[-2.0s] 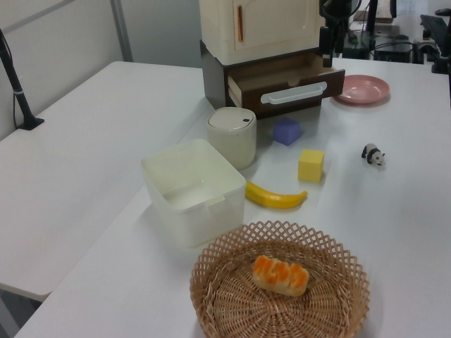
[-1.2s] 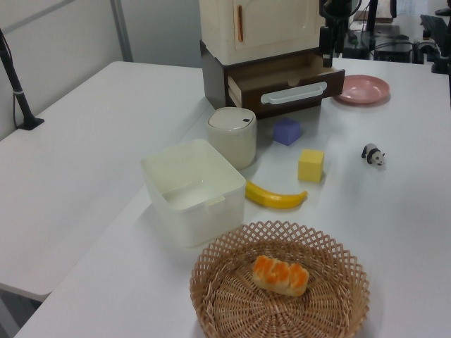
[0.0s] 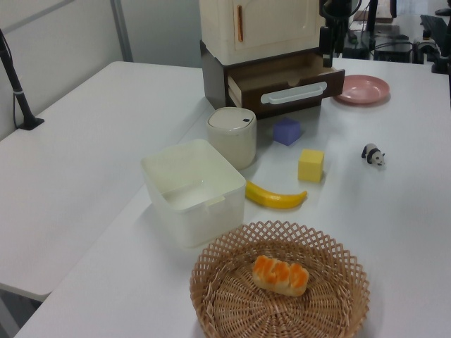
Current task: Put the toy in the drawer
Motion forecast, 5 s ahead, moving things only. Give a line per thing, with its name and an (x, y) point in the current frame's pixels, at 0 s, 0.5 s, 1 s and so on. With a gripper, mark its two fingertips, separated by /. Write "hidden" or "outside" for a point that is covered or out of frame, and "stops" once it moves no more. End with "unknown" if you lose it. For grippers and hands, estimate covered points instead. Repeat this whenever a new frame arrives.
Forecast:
gripper: (339, 53)/(328, 67) (339, 54)/(328, 67) (339, 54)/(328, 67) (340, 54)/(329, 67) (341, 56)/(331, 69) (339, 62)/(330, 76) (343, 84)/(339, 99) (358, 104)/(359, 119) (372, 122)/(365, 138) (380, 123)/(364, 139) (382, 131)/(364, 147)

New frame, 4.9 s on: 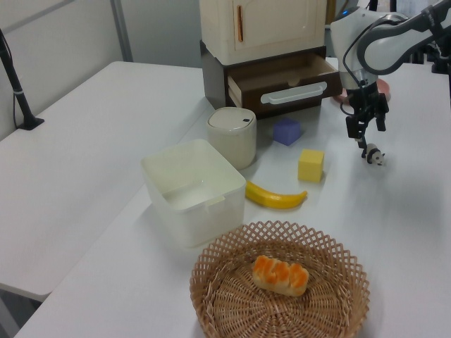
black and white toy panda: (373, 154) (373, 154) (371, 155) (368, 154) (364, 146) (347, 108) (318, 72) (298, 57) (292, 68) (290, 80) (290, 80)
gripper: (382, 131)/(364, 147) (383, 137)/(364, 152) (377, 149)/(364, 158) (373, 152)/(365, 158) (369, 145)/(360, 151) (352, 108)/(343, 114) (322, 66)/(312, 70) (301, 51)/(290, 52) (296, 80)/(286, 81) (298, 82)/(283, 84) (305, 63)/(280, 65)

